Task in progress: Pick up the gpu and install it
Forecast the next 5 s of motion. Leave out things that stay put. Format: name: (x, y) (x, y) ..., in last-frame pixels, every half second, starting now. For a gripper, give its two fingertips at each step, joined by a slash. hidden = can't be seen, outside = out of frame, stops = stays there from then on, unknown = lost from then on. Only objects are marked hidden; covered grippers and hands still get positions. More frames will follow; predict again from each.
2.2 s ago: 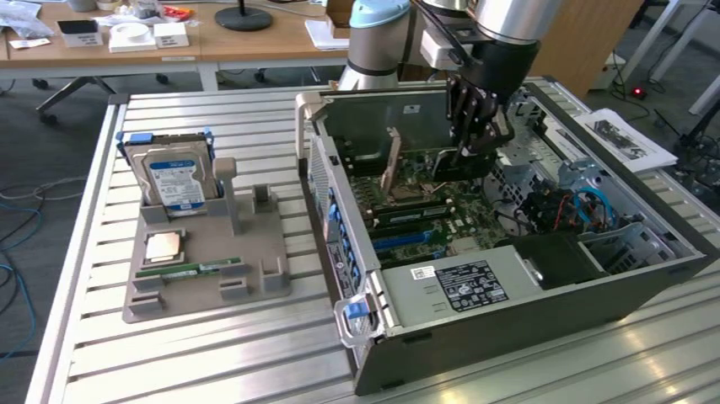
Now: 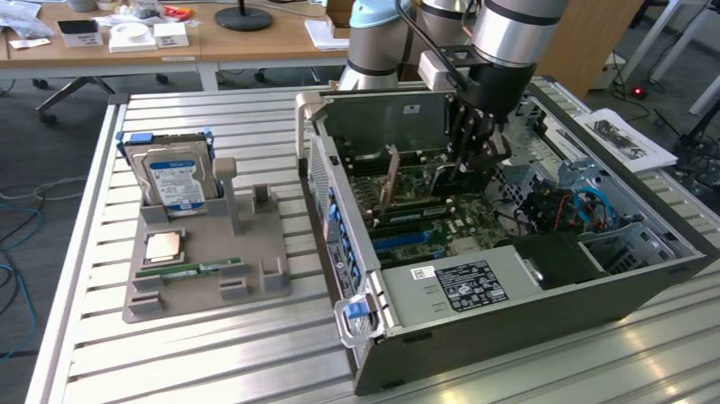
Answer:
graphics card with metal bracket: (438, 184) (437, 186) (436, 189) (434, 192) (433, 195) (432, 196) (431, 198) (429, 200) (428, 202) (425, 204) (423, 207)
gripper: (452, 170)/(457, 179) (452, 172)/(457, 180) (450, 175)/(455, 184) (448, 179)/(453, 188) (446, 182)/(451, 191) (445, 185)/(450, 194) (444, 187)/(449, 195) (445, 189)/(450, 198) (443, 191)/(448, 200) (439, 193)/(444, 202) (438, 196)/(443, 205)

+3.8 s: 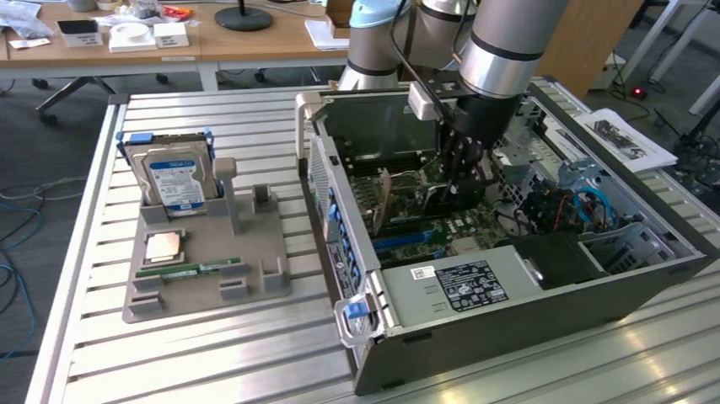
graphics card with metal bracket: (429, 201) (426, 203) (424, 205) (422, 209) (420, 211) (417, 213) (416, 215) (414, 216) (413, 218) stops
gripper: (444, 190)/(449, 199) (441, 192)/(445, 201) (438, 195)/(443, 204) (437, 198)/(442, 207) (435, 201)/(439, 210) (431, 202)/(436, 211) (428, 203)/(432, 212) (427, 205)/(431, 215) (424, 206)/(428, 215) stops

